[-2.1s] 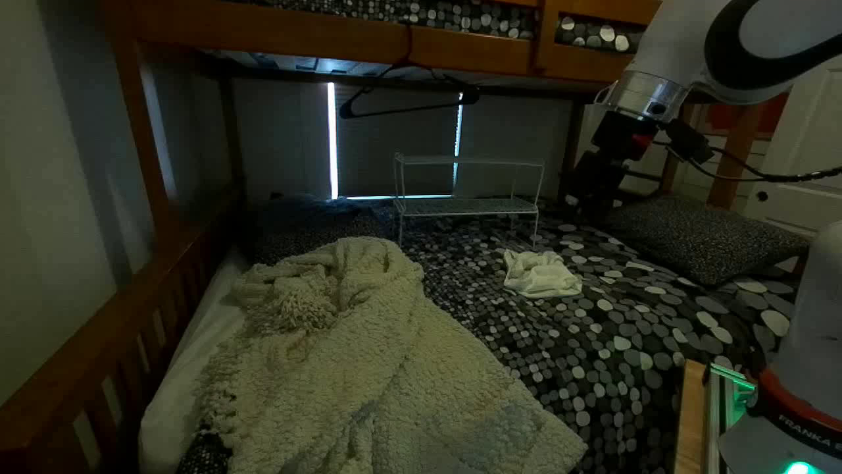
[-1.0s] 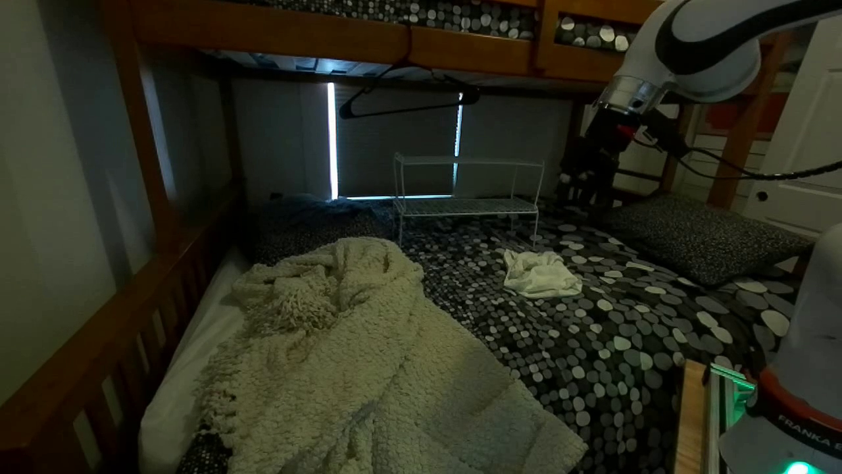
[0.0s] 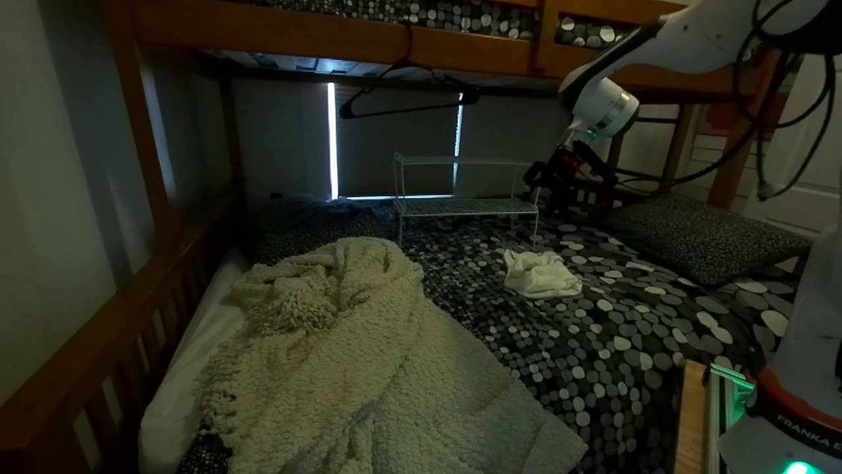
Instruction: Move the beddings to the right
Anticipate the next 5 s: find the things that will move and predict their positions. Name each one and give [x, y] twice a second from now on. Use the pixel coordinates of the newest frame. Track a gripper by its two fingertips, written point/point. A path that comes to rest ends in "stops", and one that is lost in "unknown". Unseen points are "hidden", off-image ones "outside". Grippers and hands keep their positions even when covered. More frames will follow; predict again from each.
small white cloth: [541, 274] [541, 274] [541, 274] [541, 274] [541, 274] [540, 274] [539, 275] [539, 274] [548, 263] [557, 252] [573, 236]
gripper: [546, 220]/[525, 203] [557, 232]/[534, 224] [553, 229]/[530, 222] [545, 246]/[521, 244] [547, 262]/[523, 264] [548, 266]/[524, 269] [546, 278]/[524, 283] [537, 282]/[526, 284] [533, 281]/[531, 282] [544, 257]/[541, 258] [580, 219]/[577, 220]

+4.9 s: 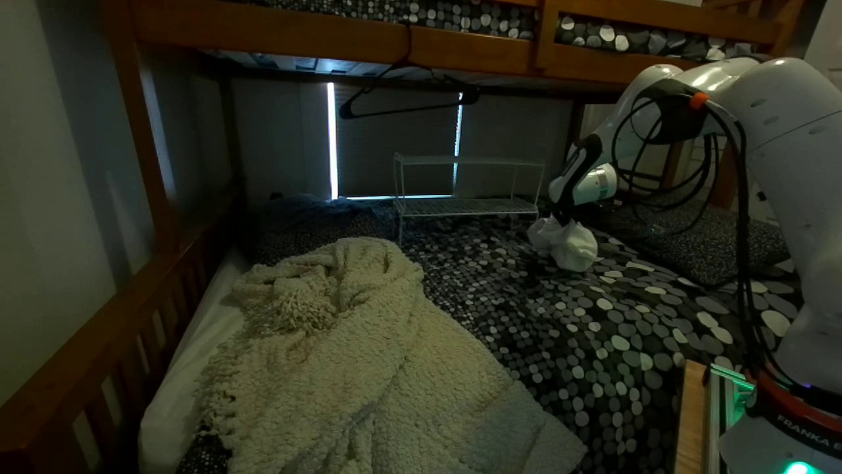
small white cloth: [563, 244] [595, 224] [618, 220] [632, 217] [632, 216] [640, 220] [650, 231] [652, 242] [650, 246] stops
gripper: [570, 228]/[567, 228] [605, 204]/[602, 204] [628, 204]/[624, 205] [639, 205]/[636, 205] [639, 202]/[636, 202] [653, 198]/[651, 197] [677, 208]/[675, 207] [683, 214]/[681, 213] [673, 220]/[661, 217] [654, 217]/[631, 218] [651, 212]/[626, 219]

